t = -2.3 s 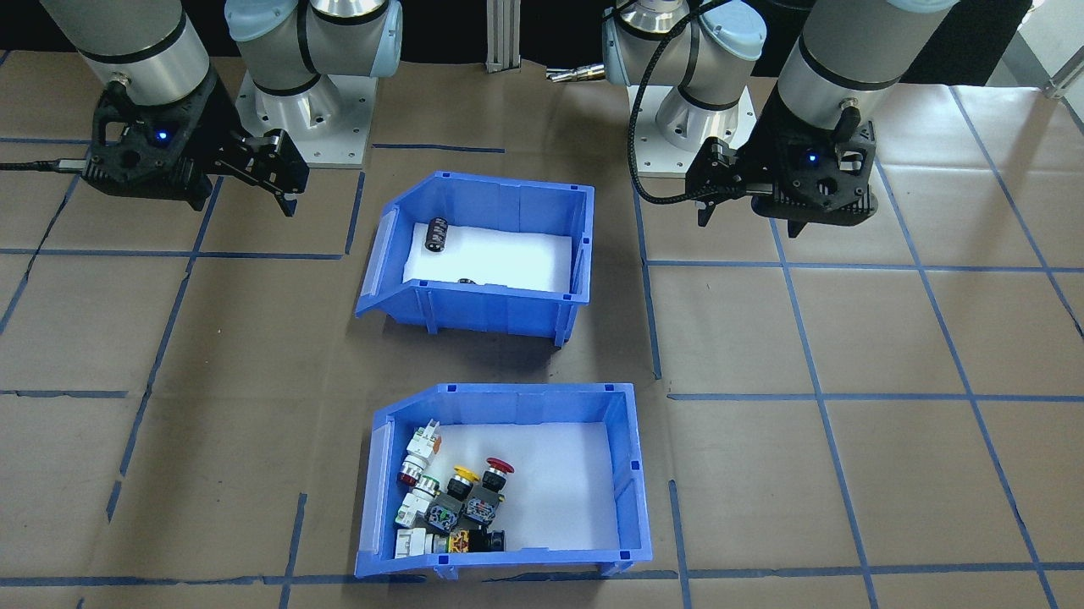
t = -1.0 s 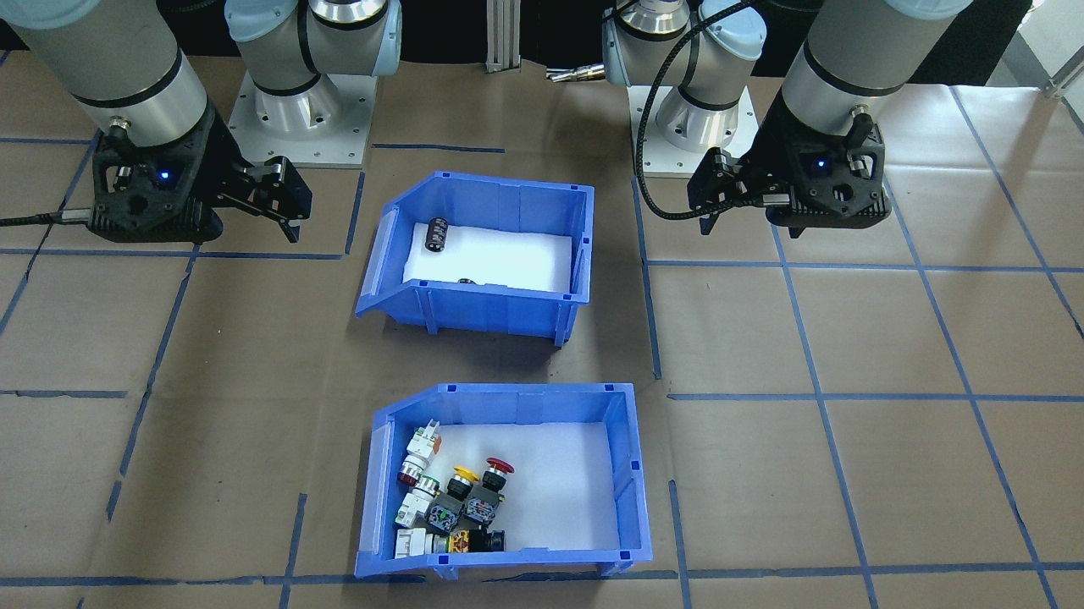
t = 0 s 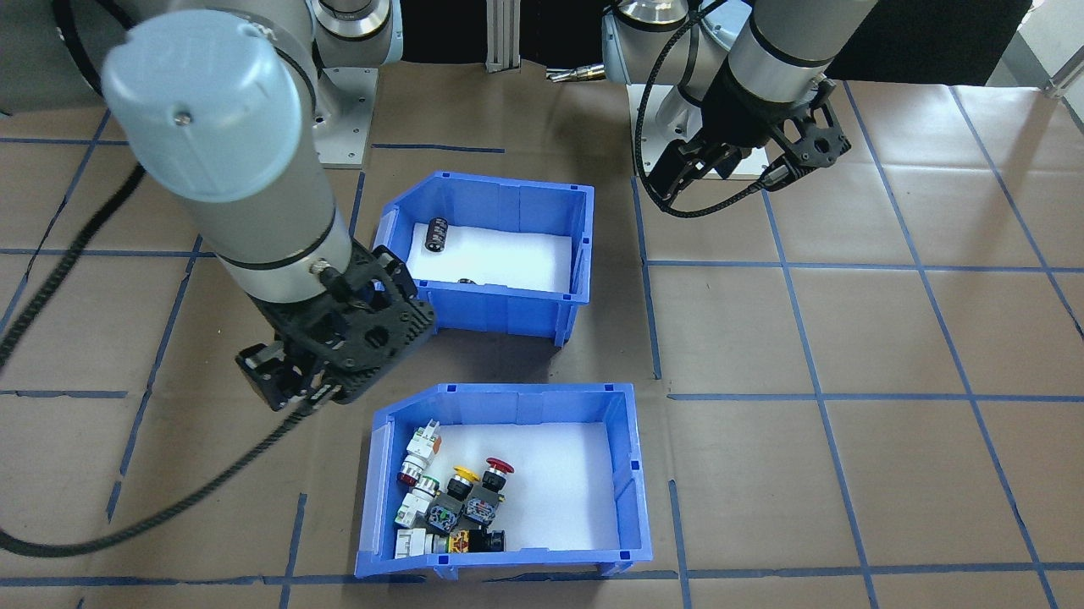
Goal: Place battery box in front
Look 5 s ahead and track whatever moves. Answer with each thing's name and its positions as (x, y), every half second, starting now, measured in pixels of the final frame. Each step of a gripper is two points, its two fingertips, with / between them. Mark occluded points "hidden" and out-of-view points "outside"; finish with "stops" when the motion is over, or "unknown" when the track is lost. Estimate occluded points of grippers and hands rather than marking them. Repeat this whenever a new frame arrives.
blue bin with black batteries: (483, 257) (483, 257) (483, 257) (483, 257) (483, 257) (483, 258) (485, 259) (499, 267) (564, 301) (569, 371) (530, 470)
blue bin with push buttons: (503, 479) (503, 479) (503, 479) (503, 479) (503, 479) (477, 483) (409, 493) (324, 492) (178, 452) (113, 413) (108, 376)
left gripper: (276, 406)/(268, 391) (415, 412)/(413, 397) (540, 418)/(543, 403) (538, 423)/(540, 408) (535, 427)/(537, 413) (507, 429)/(509, 416) (436, 429)/(439, 415) (341, 420)/(345, 406) (154, 378)/(160, 366) (78, 340)/(84, 329) (83, 304)/(88, 294)
right gripper: (662, 200)/(657, 188) (625, 164)/(622, 153) (589, 134)/(589, 124) (564, 152)/(564, 142) (539, 171)/(540, 161) (520, 187)/(522, 177) (512, 198)/(514, 188) (518, 213)/(522, 203) (586, 244)/(591, 234) (597, 311)/(602, 300) (567, 405)/(571, 392)

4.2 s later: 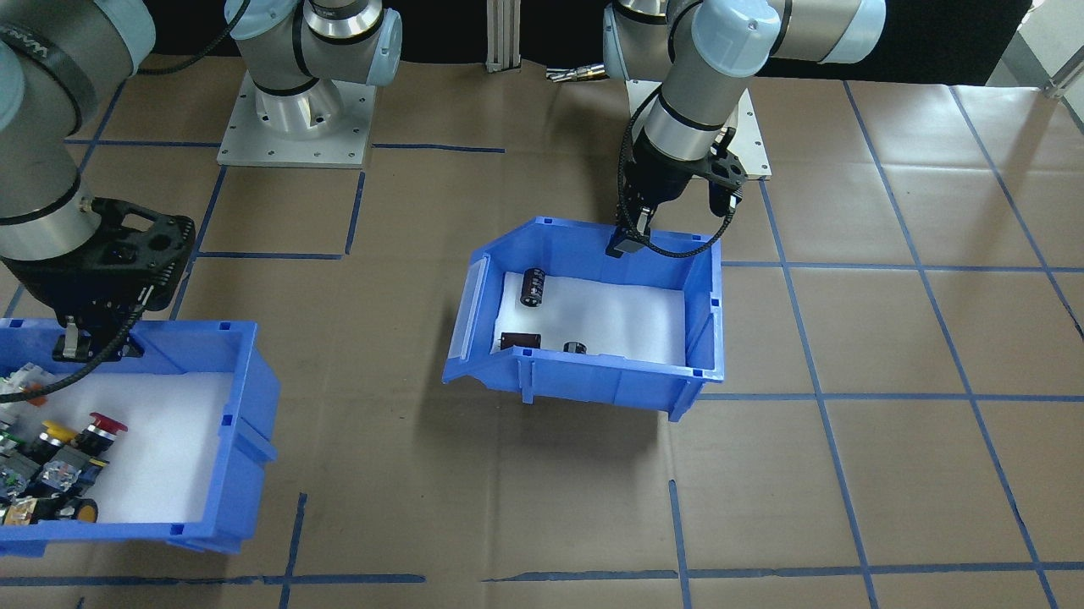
blue bin with black batteries: (591, 315) (552, 413) (516, 504) (504, 521) (492, 537) stops
blue bin with push buttons: (115, 435) (111, 397) (109, 362) (133, 347) (156, 332) (220, 316) (304, 301) (368, 289) (425, 279) (437, 279) (448, 280)
left gripper: (75, 360)/(81, 348) (80, 325)/(86, 314) (87, 291)/(93, 281) (117, 278)/(122, 267) (146, 264)/(151, 254) (221, 251)/(224, 241) (320, 238)/(321, 228) (382, 229)/(384, 219) (439, 222)/(440, 212) (453, 224)/(455, 213) (463, 227)/(464, 217)
right gripper: (615, 257)/(620, 247) (585, 351)/(589, 339) (556, 437)/(559, 423) (538, 443)/(542, 430) (521, 450)/(526, 436) (558, 405)/(558, 392) (624, 332)/(616, 321) (690, 288)/(684, 276) (747, 248)/(742, 236) (734, 243)/(730, 232) (719, 238)/(716, 227)

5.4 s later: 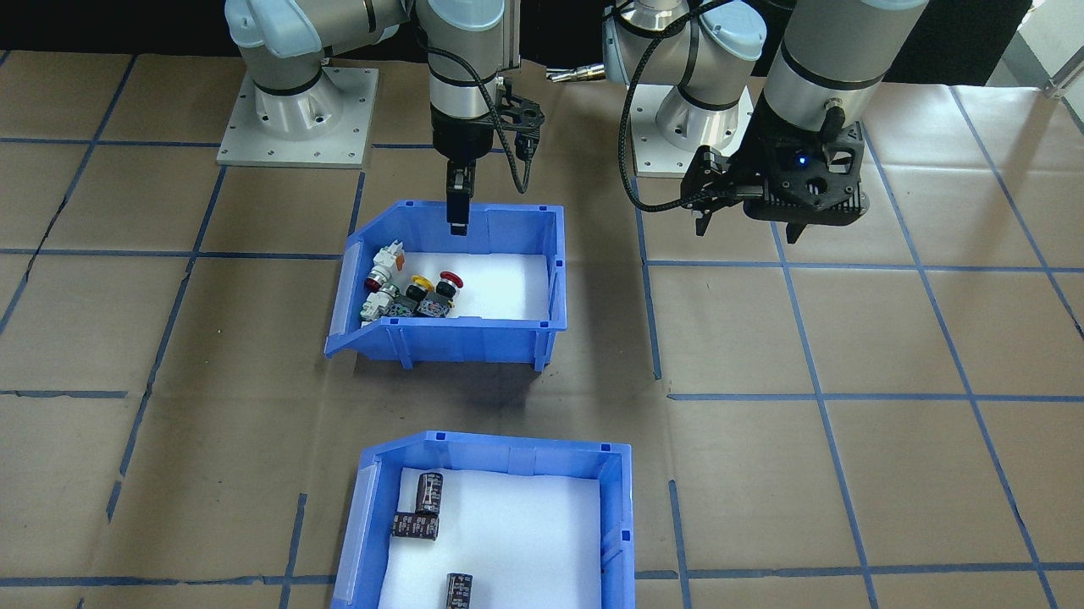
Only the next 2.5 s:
left gripper: (457, 235)/(459, 223) (367, 232)/(370, 220) (334, 229)/(338, 218) (307, 226)/(311, 215) (286, 225)/(291, 215) (292, 237)/(297, 227)

